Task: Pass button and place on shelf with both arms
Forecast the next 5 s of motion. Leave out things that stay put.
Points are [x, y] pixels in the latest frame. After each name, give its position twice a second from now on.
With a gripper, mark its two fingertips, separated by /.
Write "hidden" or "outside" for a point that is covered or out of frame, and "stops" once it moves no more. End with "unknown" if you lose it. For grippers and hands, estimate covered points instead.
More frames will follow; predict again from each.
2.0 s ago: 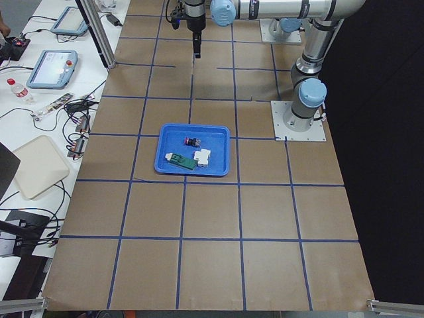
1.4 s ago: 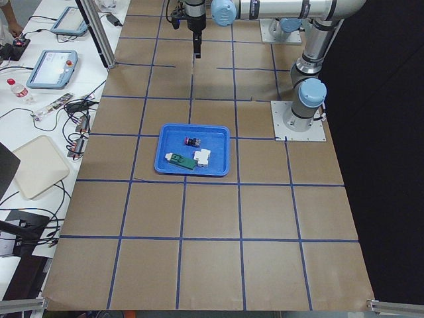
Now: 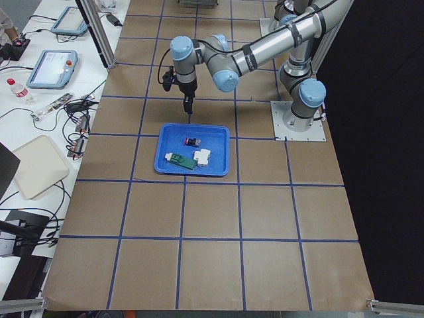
red and black push button: [192, 142] [192, 142] [192, 142] [192, 142] [192, 142] [192, 137] [193, 107] [194, 72] [198, 47] [204, 29] [206, 22]
robot's left gripper: [191, 113]/[194, 98] [198, 143]/[201, 128] [196, 151]/[200, 137] [195, 150]/[199, 136] [196, 149]/[199, 138] [195, 143]/[197, 137] [185, 115]/[191, 110] [187, 76]/[194, 73] [196, 51]/[204, 50] [201, 32]/[208, 31] [204, 24]/[211, 24]
robot's right gripper: outside outside outside outside outside outside outside outside outside outside [204, 1]/outside

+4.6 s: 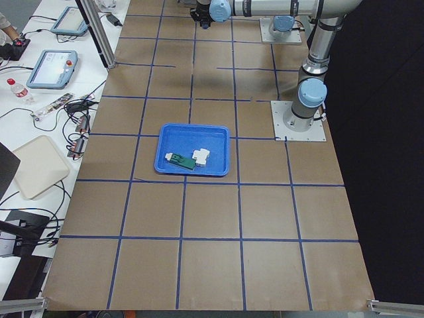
red and black push button: [205, 25] [206, 21] [208, 17] [209, 14] [209, 12] [209, 10] [209, 9] [210, 8] [211, 7] hidden hidden
robot's left gripper: [201, 29]/[209, 29] [204, 23]/[212, 24] [206, 20]/[213, 21] [205, 17]/[213, 19] [205, 16]/[212, 17] [205, 14]/[212, 15] [205, 13]/[213, 14] stops
robot's right gripper: outside [206, 1]/[190, 1] [211, 2]/[195, 2] [217, 3]/[200, 4] [221, 6]/[204, 6] [219, 4]/[202, 4] [220, 5]/[203, 5] [219, 6]/[204, 6] [216, 7]/[207, 7] stops

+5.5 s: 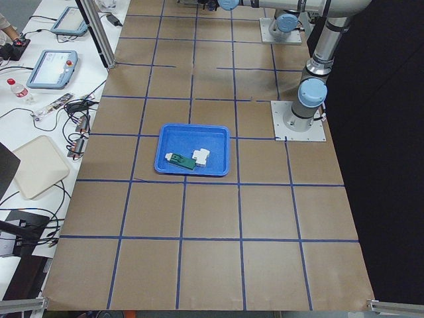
robot's left gripper: [204, 12]/[215, 13] [200, 23]/[213, 21] [192, 46]/[207, 40] [190, 62]/[201, 52] [195, 69]/[200, 57] [203, 70]/[206, 58] [205, 70]/[207, 57] [201, 71]/[202, 59] [200, 73]/[199, 60] [198, 66]/[197, 54] [197, 65]/[196, 53]
robot's right gripper: [214, 6]/[207, 6] [213, 6]/[206, 6] outside outside outside outside outside outside outside outside outside

